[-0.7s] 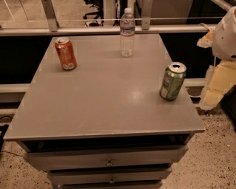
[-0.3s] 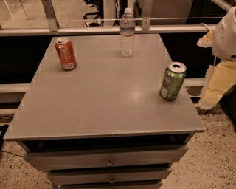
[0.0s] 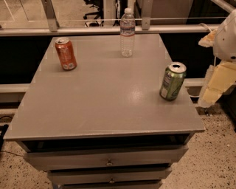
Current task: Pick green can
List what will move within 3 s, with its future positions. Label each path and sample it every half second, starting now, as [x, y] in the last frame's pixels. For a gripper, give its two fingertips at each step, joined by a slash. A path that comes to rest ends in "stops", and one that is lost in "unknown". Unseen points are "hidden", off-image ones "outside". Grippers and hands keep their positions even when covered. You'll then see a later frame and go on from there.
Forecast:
green soda can: [173, 81] [173, 81] [173, 81] [173, 81] [172, 81] [172, 80] [173, 73]
robot gripper: [203, 105]/[199, 43] [196, 101]/[201, 45] [186, 100]/[197, 51] [174, 102]/[187, 57] [166, 95]/[178, 63] [161, 85]/[174, 65] [162, 79]/[175, 60]

